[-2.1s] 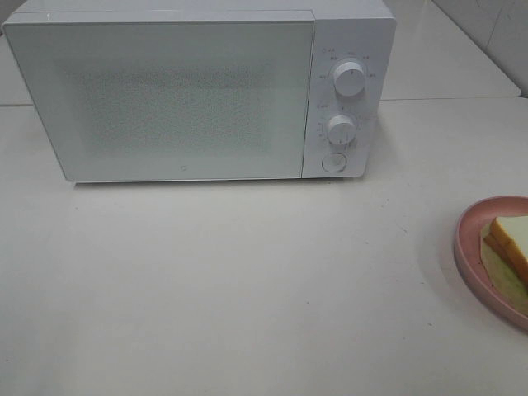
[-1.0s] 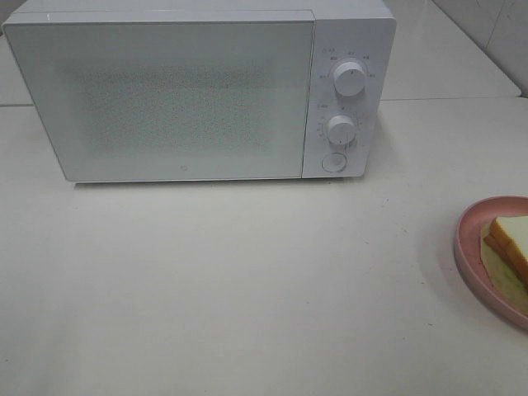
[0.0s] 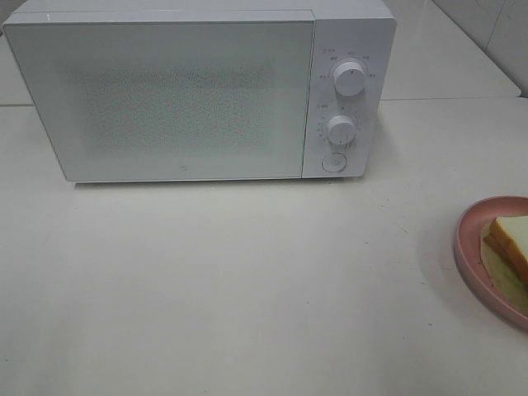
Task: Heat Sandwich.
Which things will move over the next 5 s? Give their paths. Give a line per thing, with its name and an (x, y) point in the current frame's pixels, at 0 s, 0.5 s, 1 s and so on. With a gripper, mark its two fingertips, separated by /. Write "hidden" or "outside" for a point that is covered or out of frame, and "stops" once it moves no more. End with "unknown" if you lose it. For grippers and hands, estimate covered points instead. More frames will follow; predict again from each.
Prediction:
black robot gripper: outside (493, 125)/(497, 111) (451, 128)/(455, 112) (394, 144)/(398, 130) (356, 160)/(360, 146) (346, 179)/(350, 167) (346, 182)/(351, 171) (357, 187)/(358, 178) (367, 193)/(366, 185) (355, 187)/(354, 180) (343, 182)/(342, 174)

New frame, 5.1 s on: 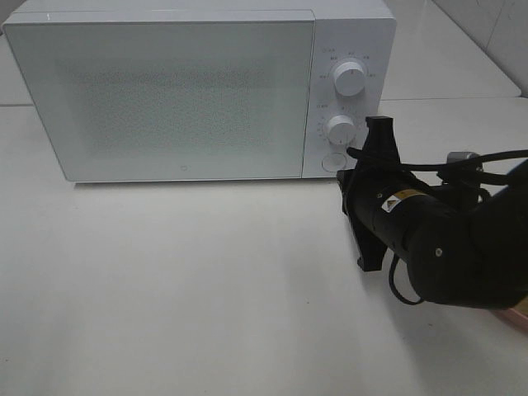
white microwave door: (171, 99) (171, 99) (171, 99) (171, 99) (171, 99) (171, 99) (164, 110) (126, 163) (76, 198) (68, 203) (68, 203)
black robot gripper: (341, 181)/(339, 173) (338, 173)/(337, 165) (335, 167)/(335, 159) (332, 166)/(332, 159) (332, 165)/(332, 158) (332, 164)/(332, 157) (332, 163)/(332, 157) (332, 163)/(332, 157) (332, 163)/(332, 157) (333, 168)/(334, 161) (341, 193)/(343, 184)

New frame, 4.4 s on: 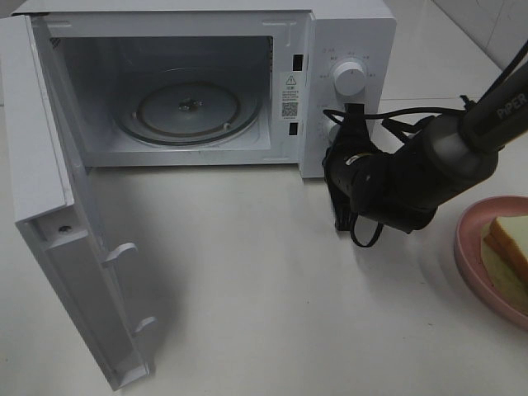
black robot gripper: (332, 163)/(332, 157) (339, 188)/(341, 180) (347, 213)/(351, 202) (355, 238)/(361, 225) (394, 278)/(411, 259) (400, 284)/(444, 262) (440, 282)/(481, 257) (440, 303)/(493, 274) (436, 307)/(499, 279) (444, 301)/(492, 280) (454, 297)/(489, 280)

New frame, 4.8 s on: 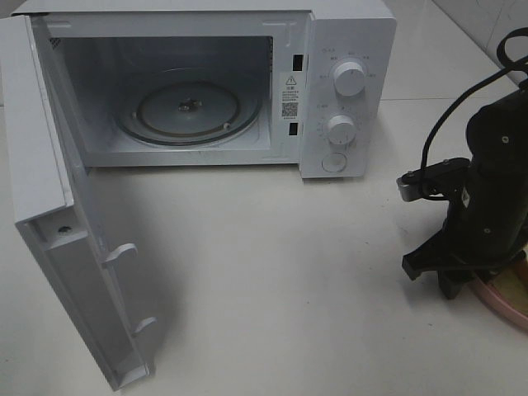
pink plate with sandwich: (521, 262) (521, 262) (521, 262) (521, 260) (519, 254) (513, 243) (499, 234) (467, 229) (420, 222) (376, 218) (335, 212)
black robot gripper: (450, 298)/(488, 280) (461, 296)/(490, 280) (473, 293)/(493, 279) (480, 295)/(494, 281) (474, 297)/(488, 282) (472, 290)/(485, 276) (467, 291)/(476, 275) (455, 292)/(459, 272) (431, 287)/(432, 266) (405, 277)/(405, 257) (381, 261)/(380, 242)

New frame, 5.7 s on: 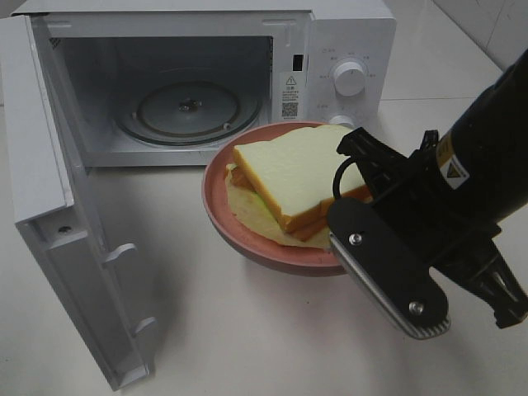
pink plate with sandwich: (294, 198) (282, 201) (271, 203) (249, 195) (213, 171) (179, 157) (162, 145) (158, 136) (157, 122) (159, 113) (166, 110)
black robot gripper: (356, 233)/(356, 216) (343, 234)/(343, 217) (330, 235)/(330, 219) (306, 225)/(307, 209) (266, 198)/(267, 184) (232, 181)/(233, 168) (210, 168)/(211, 156) (201, 160)/(201, 148) (193, 147)/(194, 135) (190, 138)/(190, 127) (193, 136)/(193, 125)

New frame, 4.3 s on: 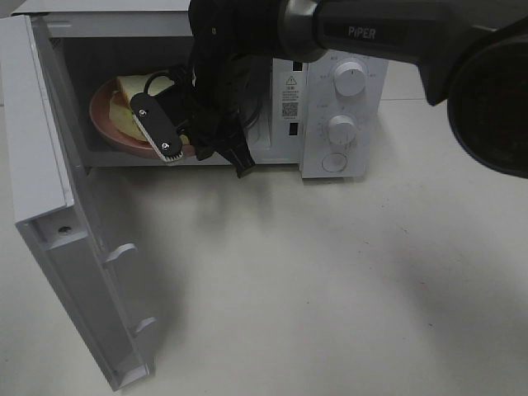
pink plate with sandwich: (156, 114) (163, 111) (170, 108) stops
black robot gripper: (189, 139)/(189, 128) (192, 137)/(192, 126) (195, 135)/(195, 124) (195, 137)/(195, 123) (193, 144)/(193, 120) (204, 149)/(199, 110) (222, 157)/(215, 106) (252, 170)/(244, 107) (289, 179)/(281, 109) (329, 186)/(335, 109) (392, 209)/(419, 130)

